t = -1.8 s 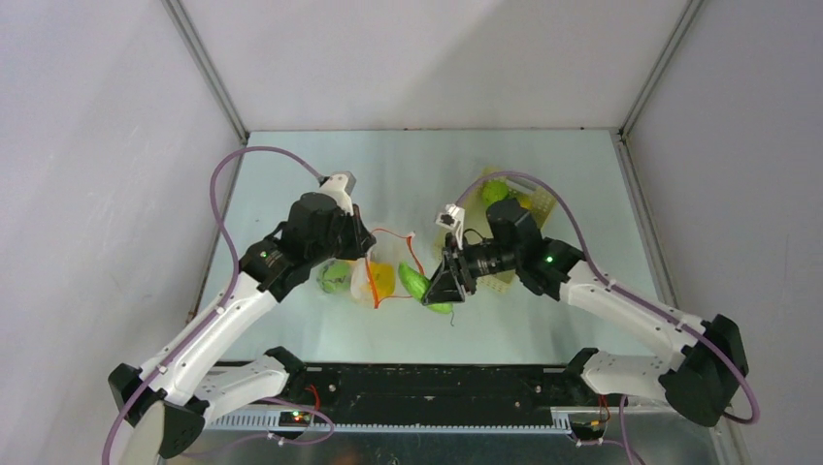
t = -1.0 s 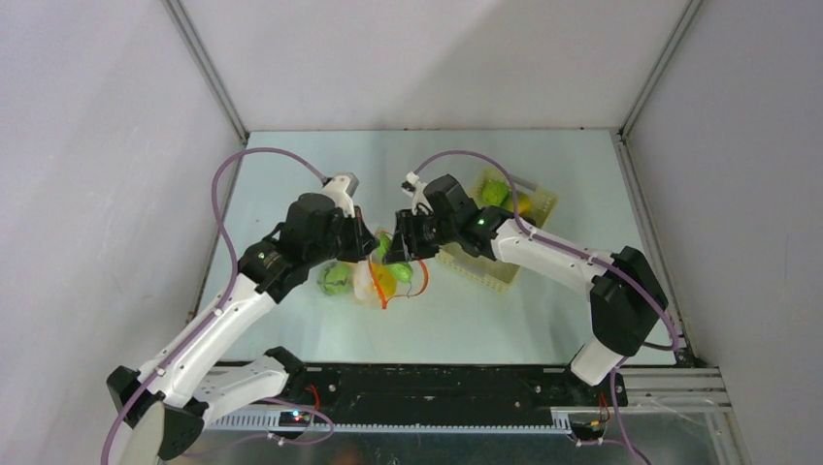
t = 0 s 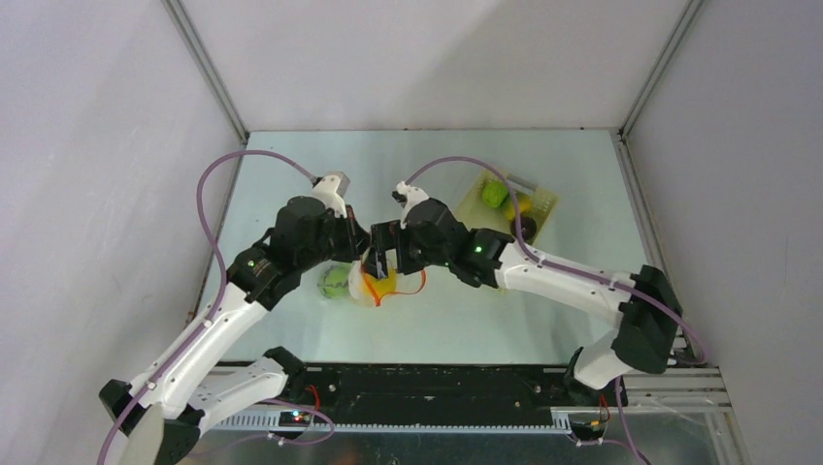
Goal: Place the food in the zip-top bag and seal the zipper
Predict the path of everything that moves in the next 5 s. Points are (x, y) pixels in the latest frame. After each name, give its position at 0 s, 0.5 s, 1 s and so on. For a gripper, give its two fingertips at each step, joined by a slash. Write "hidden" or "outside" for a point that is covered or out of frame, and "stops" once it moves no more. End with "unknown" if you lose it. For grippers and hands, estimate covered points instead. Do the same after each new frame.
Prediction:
round bright green fruit: (494, 193) (494, 193) (494, 193) (493, 193) (492, 194) (492, 195) (490, 190) (409, 256) (388, 269) (395, 281) (397, 280)
right gripper: (364, 268)/(383, 277) (428, 234)/(448, 243) (489, 201)/(509, 209) (483, 196)/(505, 205) (477, 194)/(503, 203) (481, 195)/(503, 203) (479, 201)/(498, 208) (408, 269)/(428, 250) (385, 277)/(403, 265) (398, 264)/(420, 279) (475, 219)/(498, 217)

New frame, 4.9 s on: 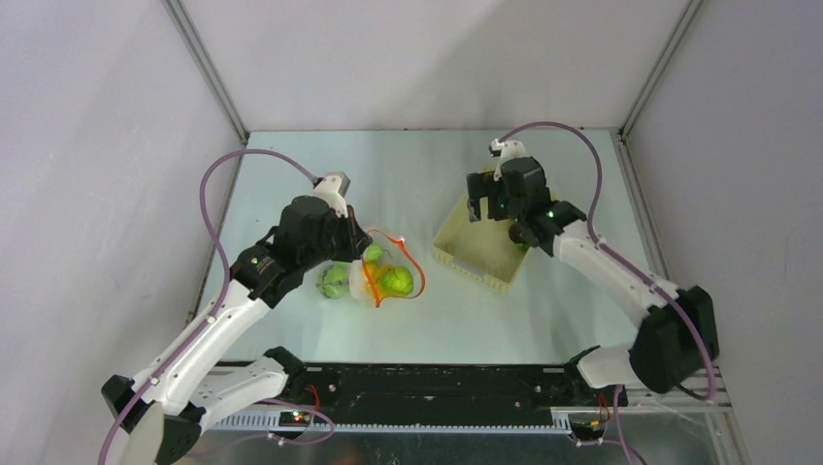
yellow-green mango: hidden (511, 206) (508, 204) hidden (460, 206) (398, 249) (382, 258) (378, 269) stops
yellow pepper: (375, 279) (375, 279) (375, 279) (375, 279) (375, 279) (374, 280) (372, 283) (355, 288) stops
right gripper: (473, 221)/(496, 218) (486, 207)/(510, 206) (490, 212)/(517, 209) (496, 198)/(519, 201) (458, 221)/(478, 205) (400, 266)/(417, 245) (381, 271)/(397, 263) (383, 280)/(407, 274) (421, 241)/(434, 261) (481, 220)/(502, 219) (486, 232)/(512, 227)

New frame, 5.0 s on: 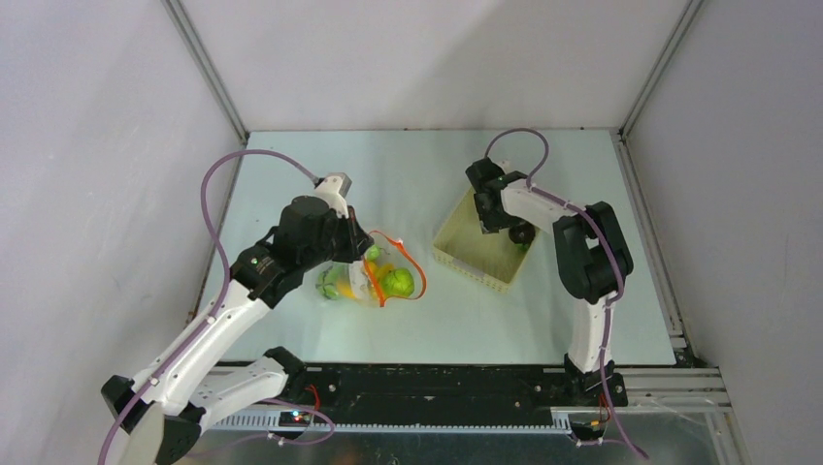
long green cucumber: (355, 263) (355, 263) (355, 263) (355, 263) (355, 263) (355, 263) (355, 263) (355, 263) (355, 263) (359, 261) (382, 256)
yellow-green mango: (379, 272) (379, 272) (379, 272) (379, 272) (379, 272) (379, 273) (380, 274) (381, 275) (381, 275) (382, 274) (397, 263)
dark purple mangosteen: (521, 232) (510, 237) (502, 233) (440, 241) (398, 251) (378, 257) (373, 259) (372, 259) (372, 259) (372, 261) (378, 263)
yellow pepper: (354, 289) (354, 289) (354, 289) (354, 289) (354, 289) (353, 290) (352, 292) (352, 292) (352, 292) (355, 293) (381, 295)
green leafy cabbage: (332, 284) (332, 284) (332, 284) (332, 284) (332, 284) (332, 284) (332, 284) (332, 284) (332, 284) (336, 284) (371, 282)
right gripper: (486, 231)/(512, 226) (488, 241)/(516, 239) (485, 237)/(511, 239) (431, 247)/(451, 253) (392, 259)/(410, 265) (374, 267)/(394, 272) (392, 271)/(416, 271) (439, 238)/(456, 259) (422, 269)/(440, 284) (413, 280)/(419, 285) (405, 260)/(409, 264)

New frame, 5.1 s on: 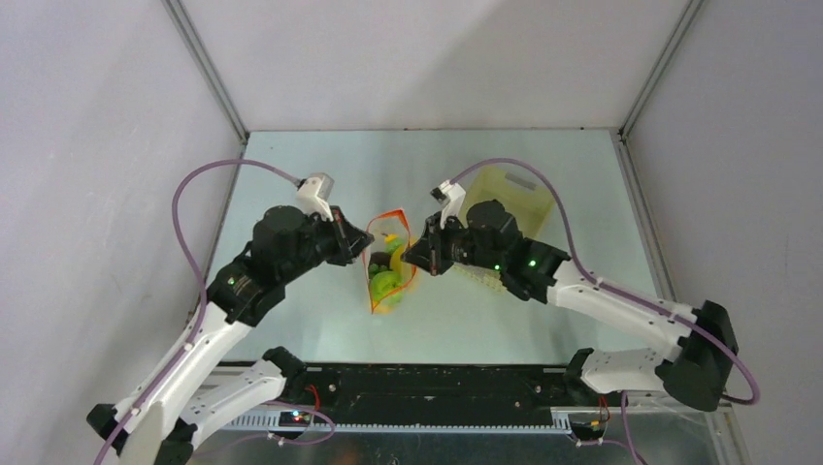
clear zip-top bag with orange zipper: (388, 262) (411, 274) (431, 294) (431, 300) (430, 297) (431, 297) (431, 297) (433, 299) stops
long green cucumber: (387, 254) (407, 273) (424, 313) (416, 324) (413, 321) (412, 321) (411, 322) (411, 323) (411, 326) stops
round bright green fruit: (385, 284) (410, 284) (433, 293) (435, 294) (432, 293) (430, 295) (430, 296) (431, 298) (433, 301) stops
yellow-green mango: (400, 261) (421, 265) (439, 278) (460, 284) (458, 289) (458, 289) (458, 290) (460, 293) stops
dark purple mangosteen: (379, 263) (398, 282) (418, 311) (436, 320) (432, 320) (431, 321) (431, 322) (431, 323) (433, 326) stops
yellow pepper: (387, 295) (420, 309) (435, 327) (397, 327) (396, 315) (400, 307) (401, 303) (402, 304) (403, 309) (400, 315) (397, 318)
green leafy cabbage: (379, 281) (412, 306) (441, 325) (446, 312) (449, 310) (449, 310) (449, 310) (449, 312) (449, 315) stops
left gripper: (373, 236)/(370, 241) (391, 254)/(389, 259) (428, 275)/(426, 280) (452, 283)/(454, 294) (399, 271)/(428, 294) (385, 290)/(412, 315) (381, 282)/(405, 309) (394, 284)/(412, 312) (401, 291)/(408, 304) (404, 295)/(406, 302) (404, 298)/(404, 302)
right gripper: (403, 256)/(406, 259) (420, 247)/(424, 251) (423, 257)/(428, 261) (425, 264)/(431, 267) (418, 270)/(423, 273) (419, 272)/(424, 274) (421, 274)/(426, 276) (422, 274)/(427, 277) (422, 276)/(428, 279) (426, 274)/(436, 276) (422, 269)/(435, 277)

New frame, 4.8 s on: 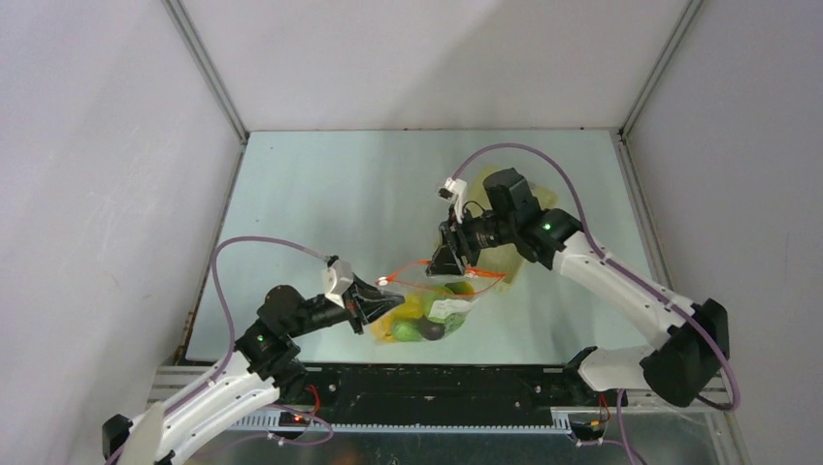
clear zip-top bag with orange zipper: (431, 302) (431, 310) (431, 311) (430, 311) (430, 312) (423, 311) (423, 311) (423, 313) (422, 315) (419, 318) (417, 320)
long green cucumber: (409, 331) (407, 332) (405, 334) (404, 335) (404, 337) (396, 337) (394, 337) stops
round bright green fruit: (437, 303) (439, 310) (440, 311) (439, 311) (438, 312) (432, 311) (430, 313) (428, 316) stops
yellow-green mango: (459, 294) (462, 304) (462, 306) (460, 304) (460, 306) (452, 306) (450, 309) stops
dark purple mangosteen: (432, 329) (429, 333) (428, 335) (427, 335) (427, 337) (420, 337) (416, 337) (411, 338) stops
yellow pepper: (397, 317) (395, 319) (394, 320) (392, 320) (391, 321) (384, 322) (382, 322) (381, 321) (380, 319) (378, 322) (376, 325)
green leafy cabbage: (449, 319) (447, 325) (446, 326) (445, 328) (445, 329) (438, 331) (435, 332) (430, 333) stops
left gripper: (404, 297)/(404, 301) (406, 302)/(406, 306) (406, 302)/(406, 306) (405, 302)/(405, 306) (405, 303)/(405, 307) (399, 298)/(399, 302) (397, 297)/(397, 301) (393, 294)/(396, 302) (385, 282)/(402, 308) (396, 277)/(408, 306) (401, 288)/(406, 300)
right gripper: (428, 272)/(444, 274) (408, 263)/(414, 285) (385, 270)/(390, 290) (385, 280)/(392, 293) (385, 289)/(390, 294) (383, 289)/(388, 293) (388, 285)/(393, 289) (394, 285)/(399, 289) stops

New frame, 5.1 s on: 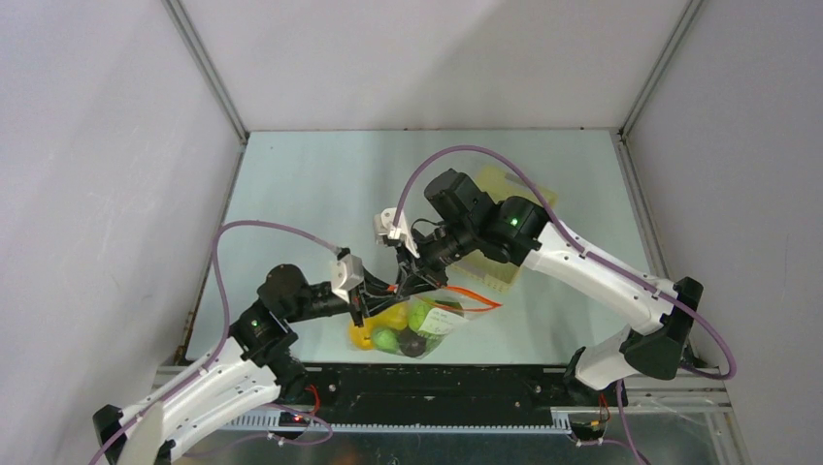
clear zip-top bag with orange zipper: (417, 320) (415, 319) (414, 316) (411, 314) (408, 310) (404, 302) (399, 294) (399, 286) (390, 273) (358, 249) (337, 222)
long green cucumber: (391, 340) (390, 342) (390, 342) (389, 341) (386, 336) (382, 329) (378, 319) (381, 313) (380, 308) (351, 282) (323, 240)
round bright green fruit: (424, 316) (424, 316) (423, 312) (421, 307) (419, 304) (415, 301) (411, 295) (409, 285) (396, 267) (363, 242) (342, 212)
yellow-green mango: (447, 312) (446, 311) (443, 307) (441, 303) (438, 301) (437, 297) (434, 289) (433, 280) (422, 267) (387, 244) (363, 218)
dark purple mangosteen: (411, 343) (411, 343) (412, 340) (412, 337) (408, 332) (405, 326) (401, 318) (401, 307) (397, 293) (367, 265) (338, 224)
yellow pepper: (375, 326) (374, 328) (374, 327) (374, 325) (372, 320) (370, 313) (367, 303) (369, 302) (365, 311) (339, 291) (307, 252)
green leafy cabbage: (426, 338) (426, 338) (427, 334) (428, 331) (428, 327) (426, 321) (423, 313) (424, 305) (419, 295) (389, 275) (358, 247)
left gripper: (403, 292)/(405, 298) (404, 293)/(405, 298) (400, 289)/(401, 294) (395, 285)/(395, 289) (389, 279)/(389, 283) (378, 271)/(378, 274) (368, 264)/(368, 268) (361, 260)/(362, 263) (347, 250)/(350, 253) (302, 221)/(319, 218) (260, 166)/(312, 144)
right gripper: (397, 290)/(403, 293) (399, 286)/(404, 289) (410, 285)/(415, 288) (426, 284)/(431, 286) (442, 284)/(448, 286) (459, 282)/(464, 284) (466, 278)/(472, 280) (468, 273)/(480, 280) (473, 265)/(499, 284) (492, 242)/(512, 273) (496, 240)/(513, 271)

